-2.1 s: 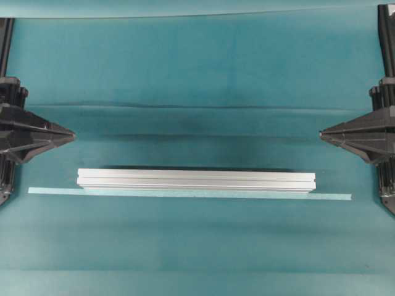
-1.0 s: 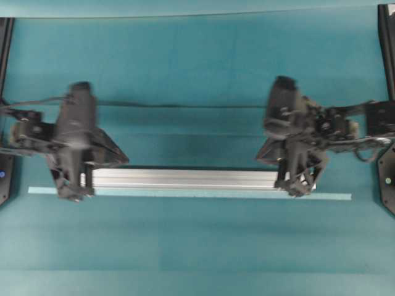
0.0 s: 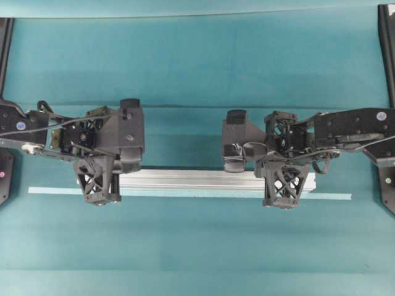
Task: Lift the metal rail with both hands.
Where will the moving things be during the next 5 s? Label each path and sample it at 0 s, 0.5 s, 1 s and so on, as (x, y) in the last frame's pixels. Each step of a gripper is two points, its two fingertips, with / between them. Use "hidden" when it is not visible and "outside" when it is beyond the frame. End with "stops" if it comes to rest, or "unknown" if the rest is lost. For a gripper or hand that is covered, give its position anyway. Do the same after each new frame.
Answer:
silver metal rail: (196, 181) (196, 181) (196, 181) (196, 181) (196, 181) (196, 181) (197, 181) (198, 177) (198, 170) (198, 162) (198, 151)
robot's left gripper: (147, 168)/(147, 174) (142, 156)/(142, 196) (144, 160)/(143, 199) (148, 166)/(145, 203) (151, 168)/(148, 203) (147, 178)/(146, 192) (147, 178)/(146, 192) (145, 173)/(144, 187) (149, 167)/(148, 182) (139, 159)/(138, 175) (137, 147)/(137, 164)
robot's right gripper: (253, 179)/(253, 172) (246, 195)/(248, 155) (246, 198)/(248, 159) (244, 203)/(245, 166) (244, 203)/(246, 168) (247, 194)/(248, 178) (247, 193)/(247, 178) (252, 189)/(252, 173) (258, 183)/(258, 166) (256, 175)/(256, 156) (260, 165)/(260, 146)

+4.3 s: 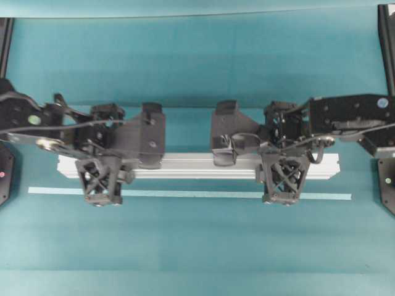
silver metal rail: (198, 166) (198, 155) (198, 144) (196, 133) (189, 119) (187, 113) (191, 117) (194, 135) (192, 151) (192, 161) (193, 171)
robot's left gripper: (144, 162)/(143, 178) (138, 152)/(137, 169) (138, 142)/(137, 159) (136, 129)/(136, 148) (130, 118)/(129, 138) (129, 107)/(129, 128) (129, 109)/(129, 129) (131, 134)/(131, 151) (132, 148)/(132, 163) (133, 157)/(133, 171) (136, 165)/(136, 179)
robot's right gripper: (257, 179)/(258, 161) (257, 168)/(258, 149) (260, 160)/(261, 141) (265, 151)/(266, 130) (260, 139)/(261, 116) (260, 133)/(261, 110) (263, 135)/(264, 113) (259, 153)/(260, 134) (252, 165)/(253, 147) (250, 175)/(250, 159) (249, 184)/(250, 168)

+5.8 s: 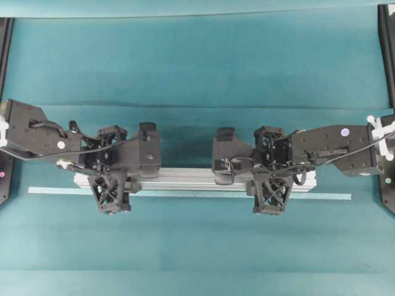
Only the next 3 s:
robot's left gripper: (140, 173)/(140, 187) (141, 176)/(142, 190) (144, 177)/(143, 190) (145, 176)/(144, 190) (145, 164)/(143, 197) (150, 155)/(148, 192) (129, 136)/(126, 178)
robot's right gripper: (252, 191)/(252, 176) (251, 192)/(252, 176) (251, 192)/(252, 176) (249, 192)/(250, 177) (253, 208)/(256, 172) (245, 197)/(249, 160) (255, 172)/(260, 133)

